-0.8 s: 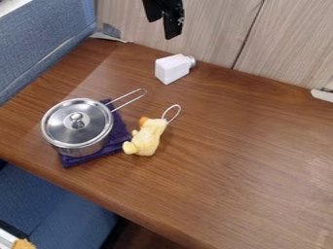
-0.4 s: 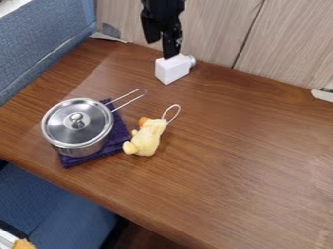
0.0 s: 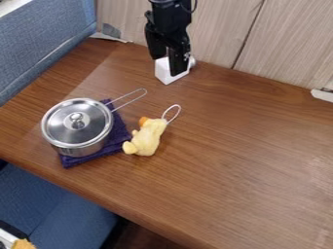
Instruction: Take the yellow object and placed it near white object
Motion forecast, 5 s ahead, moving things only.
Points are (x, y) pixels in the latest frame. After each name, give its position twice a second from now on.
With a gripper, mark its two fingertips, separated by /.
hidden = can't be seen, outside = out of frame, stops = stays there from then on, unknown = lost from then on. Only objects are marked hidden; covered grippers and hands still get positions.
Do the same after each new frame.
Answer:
yellow plush duck: (147, 137) (147, 137) (147, 137) (140, 131) (136, 127) (164, 102) (197, 72) (206, 76) (210, 80) (216, 81) (216, 81)
black robot gripper: (158, 57)/(177, 74) (152, 89)/(172, 110) (145, 126)/(164, 149) (136, 124)/(152, 141) (131, 122)/(144, 136) (159, 96)/(173, 110) (193, 65)/(206, 79) (201, 69)/(214, 82) (203, 74)/(218, 89) (196, 77)/(217, 94) (198, 58)/(220, 76)

